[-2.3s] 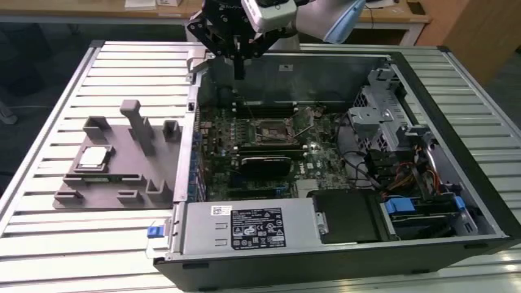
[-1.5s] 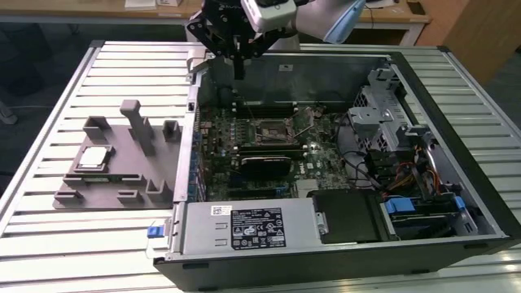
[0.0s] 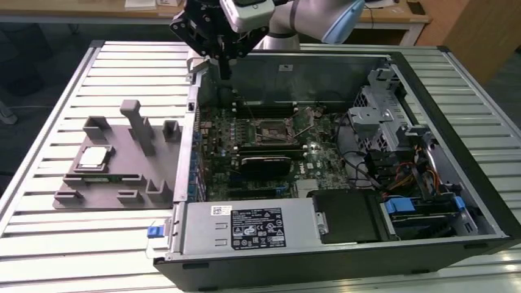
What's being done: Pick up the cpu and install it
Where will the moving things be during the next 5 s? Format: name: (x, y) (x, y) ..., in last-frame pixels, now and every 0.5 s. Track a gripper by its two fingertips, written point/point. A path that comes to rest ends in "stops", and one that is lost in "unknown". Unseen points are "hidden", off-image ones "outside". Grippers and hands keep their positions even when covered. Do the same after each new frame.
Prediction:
gripper: (227, 85)/(227, 85) (223, 85)/(222, 85) (217, 85)/(217, 85) (211, 85)/(211, 85) (204, 85)/(204, 85) (196, 85)/(195, 85) (188, 85)/(187, 85) (179, 85)/(179, 85) (170, 85)/(169, 85) (161, 85)/(160, 85) (153, 85)/(152, 85)

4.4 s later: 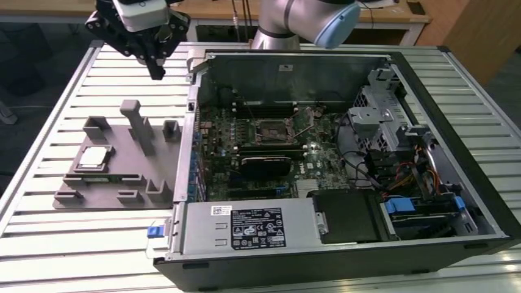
gripper: (162, 85)/(162, 85) (154, 85)/(154, 85) (146, 85)/(146, 85) (137, 85)/(137, 85) (128, 85)/(127, 85) (119, 85)/(118, 85) (109, 85)/(109, 85) (101, 85)/(101, 85) (96, 87)/(96, 87) (93, 90)/(92, 90) (89, 91)/(88, 91)

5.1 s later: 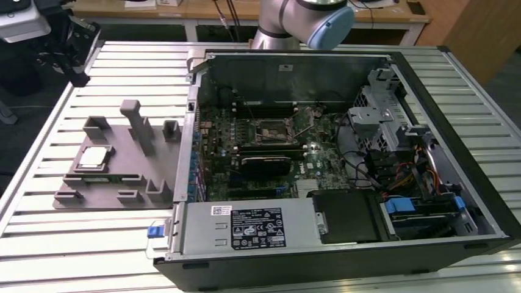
gripper: (88, 91)/(88, 91) (84, 92)/(84, 92) (80, 92)/(80, 92) (76, 93)/(76, 93) (73, 94)/(72, 94) (68, 95)/(68, 95) (64, 96)/(64, 95) (65, 99)/(65, 99) (68, 103)/(68, 103) (71, 107)/(71, 107) (74, 111)/(73, 111)

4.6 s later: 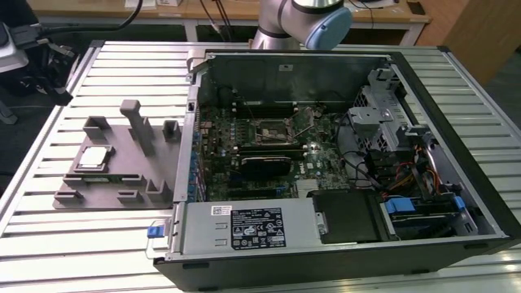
gripper: (72, 108)/(71, 108) (74, 112)/(74, 112) (77, 116)/(76, 116) (79, 119)/(79, 119) (79, 119)/(79, 119) (79, 120)/(79, 120) (80, 120)/(80, 120) stops

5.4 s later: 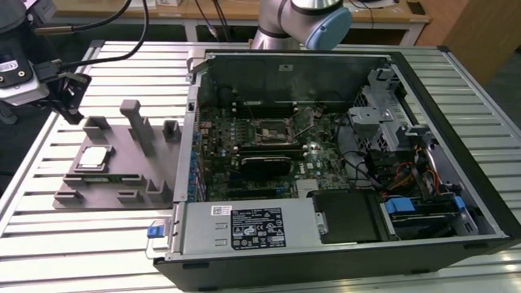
gripper: (82, 126)/(82, 126) (84, 129)/(84, 129) (85, 130)/(85, 130) (86, 132)/(86, 132) (87, 133)/(86, 133) (88, 134)/(87, 134) (88, 136)/(88, 136) (90, 138)/(90, 138) (92, 140)/(91, 140) (92, 142)/(91, 142) (91, 144)/(91, 144)

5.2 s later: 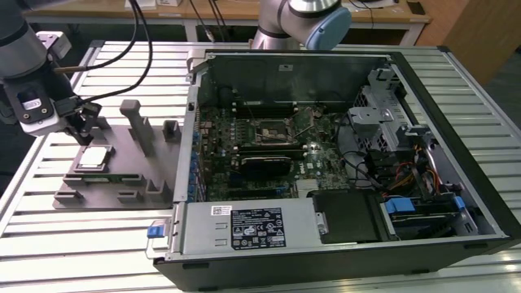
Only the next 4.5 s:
gripper: (92, 145)/(91, 145) (93, 147)/(93, 147) (93, 150)/(93, 150) (95, 153)/(94, 153) (96, 156)/(96, 156) (96, 157)/(96, 157) (96, 158)/(96, 158) (96, 158)/(96, 158) (97, 158)/(96, 158) (102, 158)/(90, 158)

